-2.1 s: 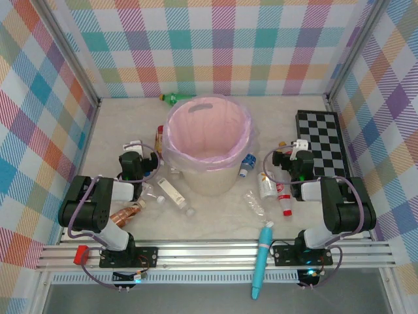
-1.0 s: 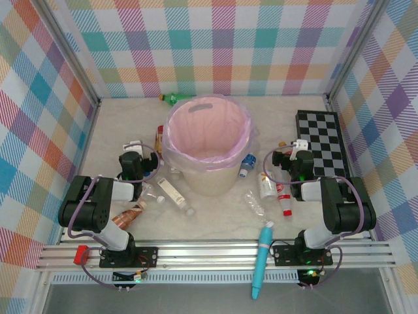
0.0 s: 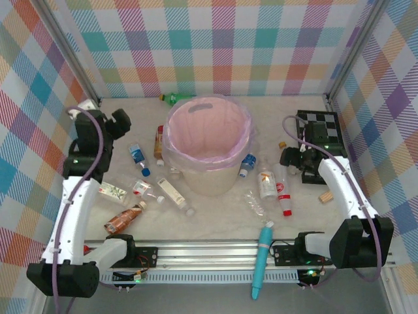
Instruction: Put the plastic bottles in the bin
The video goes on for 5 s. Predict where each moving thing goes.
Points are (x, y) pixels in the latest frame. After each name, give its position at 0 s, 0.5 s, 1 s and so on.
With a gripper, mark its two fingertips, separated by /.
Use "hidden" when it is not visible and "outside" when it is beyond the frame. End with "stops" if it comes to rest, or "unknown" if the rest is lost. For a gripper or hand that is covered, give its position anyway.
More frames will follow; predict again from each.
bottle with red cap and red label: (283, 190) (281, 188) (280, 186) (284, 157) (258, 132) (209, 122) (209, 138) (208, 154) (207, 159) (206, 161) (206, 163)
robot's left gripper: (96, 130)/(115, 113) (154, 125)/(173, 116) (161, 140)/(177, 132) (163, 142)/(179, 134) (166, 141)/(182, 134) stops
robot's right gripper: (290, 159)/(310, 164) (279, 178)/(294, 183) (279, 177)/(289, 180) (284, 157)/(294, 160) (267, 94)/(276, 95) (202, 107)/(211, 105) (208, 139)/(217, 136) (206, 155)/(222, 149) (201, 128)/(221, 121) (277, 113)/(301, 115) (286, 153)/(305, 156)

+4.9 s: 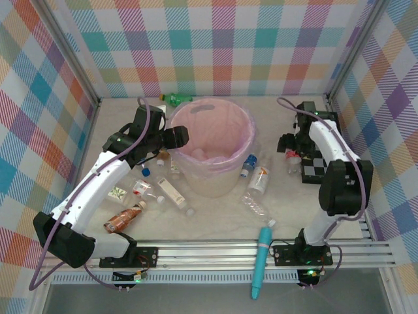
bottle with orange cap: (293, 158) (289, 157) (284, 143) (272, 103) (244, 109) (208, 138) (208, 150) (212, 160) stops
robot's right gripper: (286, 152)/(306, 155) (284, 157)/(302, 159) (285, 156)/(298, 158) (282, 102)/(295, 104) (219, 116)/(231, 113) (209, 148)/(220, 144) (206, 158)/(224, 151) (200, 132)/(222, 123) (262, 113)/(289, 114) (266, 169)/(289, 177) (256, 172)/(274, 181)

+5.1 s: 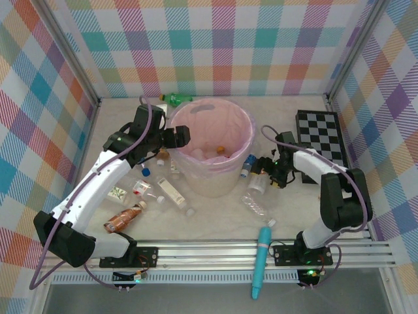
bottle with white label: (260, 177) (264, 177) (273, 142) (251, 108) (209, 129) (208, 140) (208, 147) (210, 150) stops
robot's right gripper: (256, 173)/(273, 181) (260, 174)/(272, 179) (276, 140)/(290, 142) (244, 108)/(257, 105) (206, 137)/(218, 133) (207, 159)/(219, 157) (201, 166)/(218, 164) (198, 157)/(217, 152) (210, 129)/(231, 119) (258, 130)/(285, 125) (263, 184)/(288, 181)

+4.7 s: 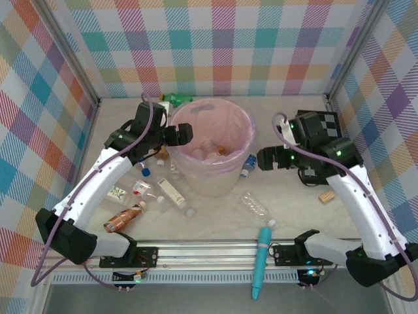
clear unlabelled bottle with white cap: (257, 208) (257, 208) (258, 207) (259, 207) (264, 203) (272, 197) (280, 177) (278, 144) (253, 125) (224, 129) (210, 143)
bottle with blue label and white cap: (251, 159) (251, 159) (251, 159) (251, 159) (254, 160) (259, 161) (264, 163) (265, 164) (263, 163) stops
robot's right gripper: (265, 156)/(291, 151) (259, 197)/(282, 196) (254, 205)/(276, 205) (249, 209)/(272, 208) (256, 207)/(273, 208) (267, 198)/(279, 201) (276, 181)/(288, 185) (283, 135)/(294, 137) (247, 125)/(258, 124) (215, 130)/(225, 127) (207, 149)/(217, 146)

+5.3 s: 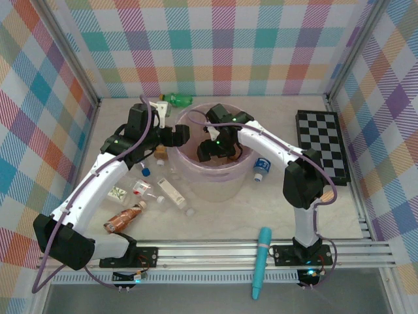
clear unlabelled bottle with white cap: (207, 152) (200, 159) (199, 161) (198, 162) stops
bottle with blue label and white cap: (263, 163) (264, 163) (263, 163) (263, 163) (263, 163) (263, 163) (265, 163) (269, 163) (270, 141) (271, 113) (235, 123)
robot's right gripper: (205, 157)/(220, 153) (201, 150)/(222, 143) (218, 122)/(243, 112) (271, 108)/(299, 110) (274, 134)/(297, 142) (261, 157)/(281, 164) (259, 161)/(278, 168) (263, 162)/(276, 166) (276, 140)/(289, 142) (271, 110)/(285, 111) (229, 119)/(242, 116)

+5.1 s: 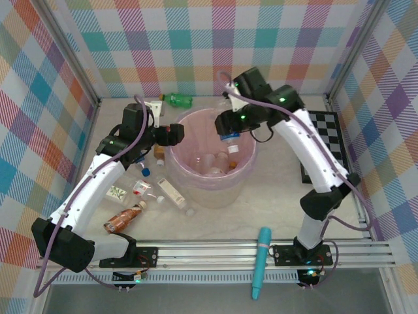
bottle with blue label and white cap: (227, 126) (219, 153) (221, 162) (225, 164) (228, 166) stops
robot's right gripper: (223, 126)/(236, 122) (214, 154)/(227, 148) (210, 166)/(228, 157) (207, 163)/(227, 152) (207, 135)/(231, 125) (261, 107)/(287, 112) (257, 118)/(277, 130) (249, 126)/(263, 137) (243, 128)/(255, 138) (245, 132)/(254, 139) (256, 134)/(265, 140)

